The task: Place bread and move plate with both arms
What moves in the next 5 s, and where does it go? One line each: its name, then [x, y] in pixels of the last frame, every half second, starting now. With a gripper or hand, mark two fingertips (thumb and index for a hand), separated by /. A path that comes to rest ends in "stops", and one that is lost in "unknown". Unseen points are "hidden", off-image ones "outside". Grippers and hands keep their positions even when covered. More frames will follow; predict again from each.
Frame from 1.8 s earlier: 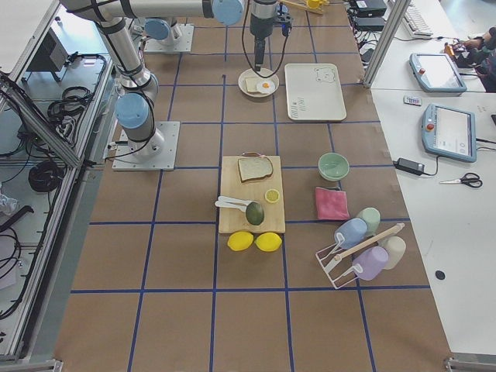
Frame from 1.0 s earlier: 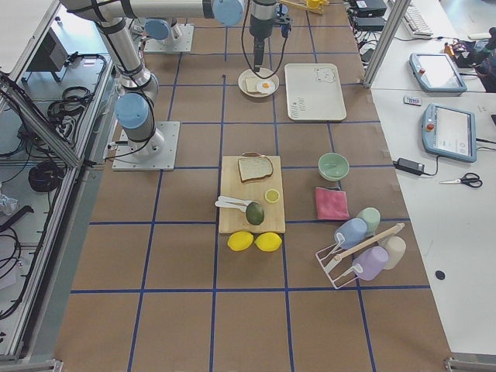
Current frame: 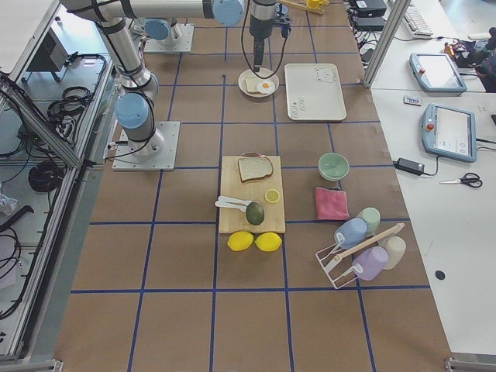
robot's right gripper: [257, 57]/[256, 72] [257, 57]/[256, 72] [257, 57]/[256, 72] [258, 59]/[257, 74] [261, 72]/[260, 87] [264, 103]/[261, 119] [266, 136]/[263, 149] [267, 150]/[264, 160] [267, 153]/[264, 161] [266, 156]/[264, 164] [264, 159]/[263, 163]

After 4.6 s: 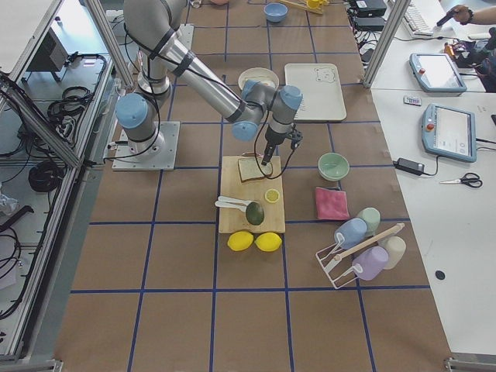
top bread slice: [255, 168] [253, 164] [252, 161] [253, 146] [256, 119] [259, 93] [260, 78] stops
human hand on the left: [454, 16]/[453, 10] [449, 20]/[447, 15] [444, 24]/[442, 19] [442, 26]/[439, 22] outside outside outside outside outside outside outside
robot's right gripper: [266, 157]/[263, 164] [264, 160]/[263, 162] [261, 156]/[261, 157] [266, 136]/[265, 137] [271, 96]/[271, 97] [272, 74]/[271, 74] [269, 67]/[268, 67] [268, 69]/[267, 69] [268, 70]/[267, 71] [268, 67]/[265, 70] [271, 63]/[267, 68]

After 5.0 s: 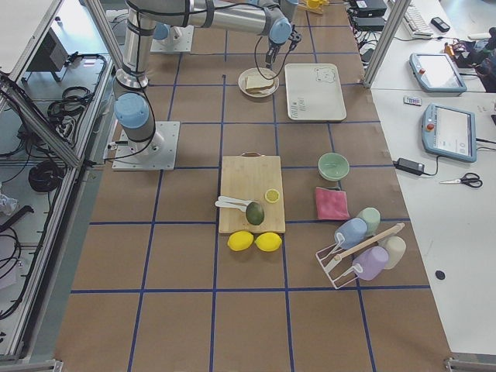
top bread slice: [260, 81] [260, 81] [260, 81] [260, 81] [260, 81] [260, 81] [260, 81] [260, 81] [262, 82] [264, 82] [282, 82]
round white plate with bread and egg: [258, 82] [258, 82] [258, 82] [258, 82] [258, 82] [258, 82] [258, 82] [259, 82] [261, 83] [262, 83] [281, 82]
robot's left gripper: outside outside outside [265, 22]/[268, 31] [257, 45]/[261, 53] [255, 58]/[259, 66] [254, 66]/[257, 72] [254, 72]/[254, 73] [256, 71]/[256, 72] [262, 65]/[263, 65] [279, 58]/[279, 58]
robot's right gripper: [271, 63]/[267, 68] [283, 54]/[278, 67] [284, 51]/[282, 66] [280, 54]/[279, 70] stops

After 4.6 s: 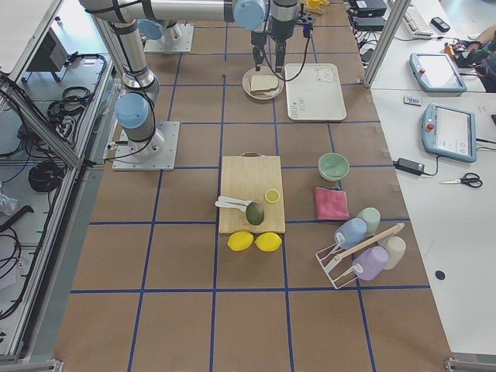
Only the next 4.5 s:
top bread slice: [264, 82] [286, 82] [308, 81] [319, 83] stops
round white plate with bread and egg: [263, 83] [285, 82] [307, 82] [318, 84] stops
robot's left gripper: [264, 63]/[264, 63] [283, 57]/[284, 58] [305, 64]/[306, 64] [310, 74]/[311, 74] [312, 73]/[313, 74] [308, 53]/[313, 57] [298, 14]/[300, 22] outside outside outside
robot's right gripper: [279, 57]/[278, 72] [279, 57]/[278, 73] [279, 57]/[278, 73] [278, 58]/[278, 73] [278, 61]/[277, 75] [280, 59]/[279, 74] [281, 59]/[280, 74] [276, 66]/[275, 81] [275, 64]/[274, 79] [269, 44]/[268, 60]

